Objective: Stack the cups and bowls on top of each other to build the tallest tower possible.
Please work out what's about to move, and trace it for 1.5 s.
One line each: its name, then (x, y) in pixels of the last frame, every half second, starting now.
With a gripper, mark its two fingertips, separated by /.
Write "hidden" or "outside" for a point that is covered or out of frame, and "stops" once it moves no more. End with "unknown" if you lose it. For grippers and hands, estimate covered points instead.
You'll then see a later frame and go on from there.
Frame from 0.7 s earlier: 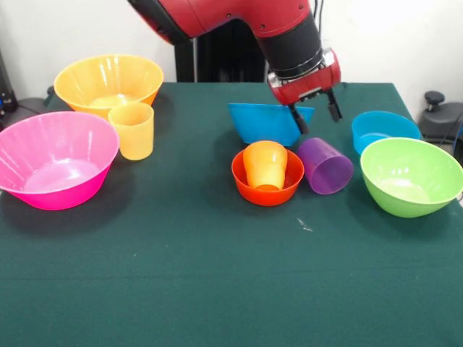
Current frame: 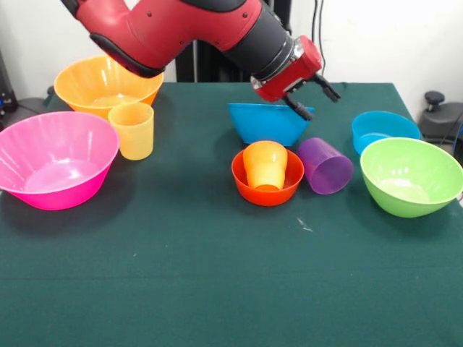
gripper: (335, 103)/(314, 117) (355, 93)/(334, 109) (349, 96)/(327, 111) (335, 88)/(310, 104)

